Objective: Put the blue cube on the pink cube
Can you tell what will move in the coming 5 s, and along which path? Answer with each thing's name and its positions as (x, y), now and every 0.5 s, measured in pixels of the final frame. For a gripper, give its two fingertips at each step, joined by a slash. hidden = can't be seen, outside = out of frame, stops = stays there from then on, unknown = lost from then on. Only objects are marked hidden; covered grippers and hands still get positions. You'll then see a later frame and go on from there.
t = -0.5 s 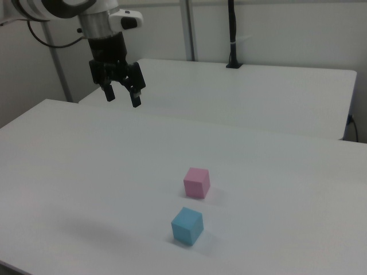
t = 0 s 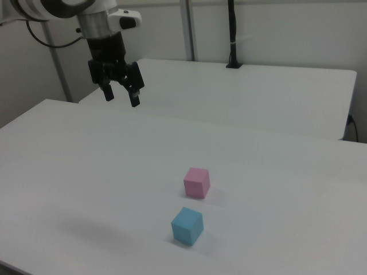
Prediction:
blue cube: (188, 226) (188, 226) (188, 226) (188, 226) (188, 226) (188, 226) (188, 226) (189, 216) (191, 197) (193, 178) (193, 170)
gripper: (136, 105)/(113, 101) (136, 105)/(113, 101) (137, 106)/(113, 101) (147, 119)/(117, 118) (177, 156)/(144, 149) (191, 190)/(158, 182) (199, 211)/(168, 203) (200, 223)/(171, 216) (195, 224)/(178, 219) (204, 182)/(186, 179) (209, 166)/(192, 164)

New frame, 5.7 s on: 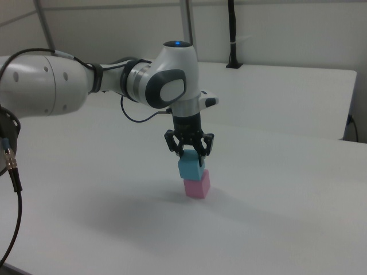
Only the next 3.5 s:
gripper: (201, 165)/(185, 163) (209, 165)/(183, 161) (211, 148)/(185, 142) (175, 119)/(150, 110) (153, 110)/(127, 105) (149, 104)/(121, 104) stops

